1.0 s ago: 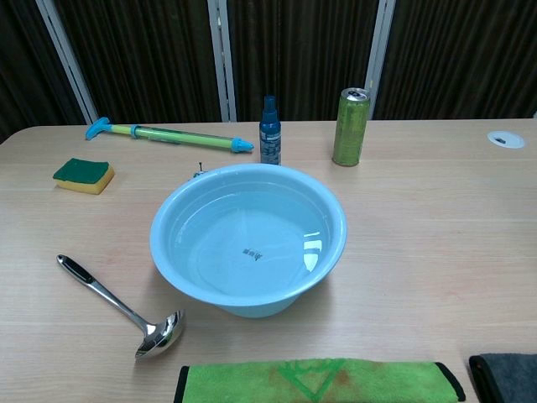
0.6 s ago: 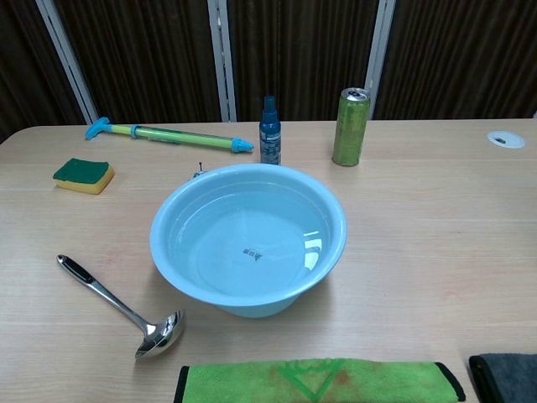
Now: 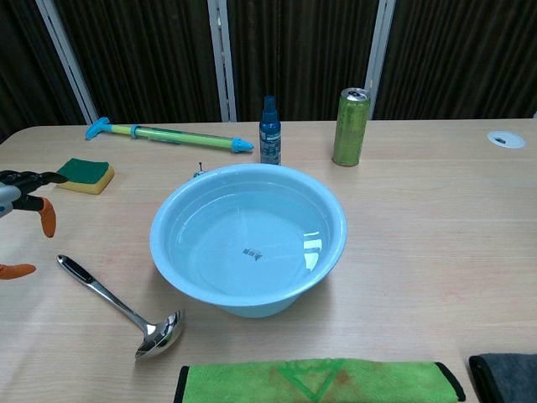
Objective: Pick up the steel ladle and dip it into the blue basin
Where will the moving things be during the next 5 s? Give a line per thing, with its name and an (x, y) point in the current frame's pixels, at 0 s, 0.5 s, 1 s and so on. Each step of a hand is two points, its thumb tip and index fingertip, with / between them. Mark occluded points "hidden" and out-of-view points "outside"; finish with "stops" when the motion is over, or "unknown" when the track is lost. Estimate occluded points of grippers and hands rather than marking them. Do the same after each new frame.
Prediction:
steel ladle with black handle: (129, 313) (129, 313) (129, 313) (133, 311) (138, 322) (133, 320) (132, 318) (143, 317) (175, 315) (175, 268) (183, 228)
five-fingered robot hand: (34, 269)/(50, 236) (76, 294)/(91, 265) (102, 296)/(111, 284) (96, 300)/(100, 290) (91, 306)/(95, 296) (77, 305)/(79, 296) (76, 300)/(76, 290) (80, 289)/(82, 280) (109, 280)/(112, 269) (110, 234)/(112, 223) (128, 201)/(128, 193)

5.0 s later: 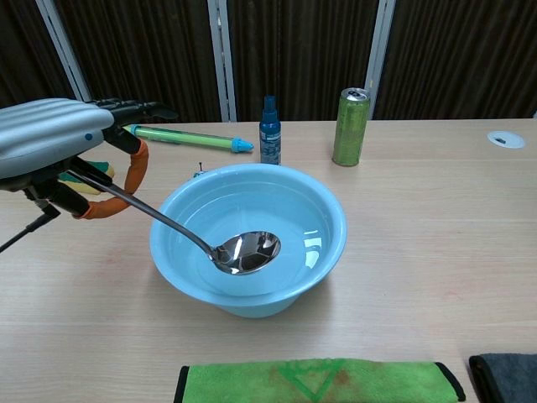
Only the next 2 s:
steel ladle with black handle: (183, 228) (228, 242) (227, 249) (206, 238) (187, 206)
five-fingered robot hand: (128, 201)/(128, 193) (180, 217)/(180, 210) (180, 228)/(181, 220) (159, 217)/(160, 209) (137, 181)/(137, 173)

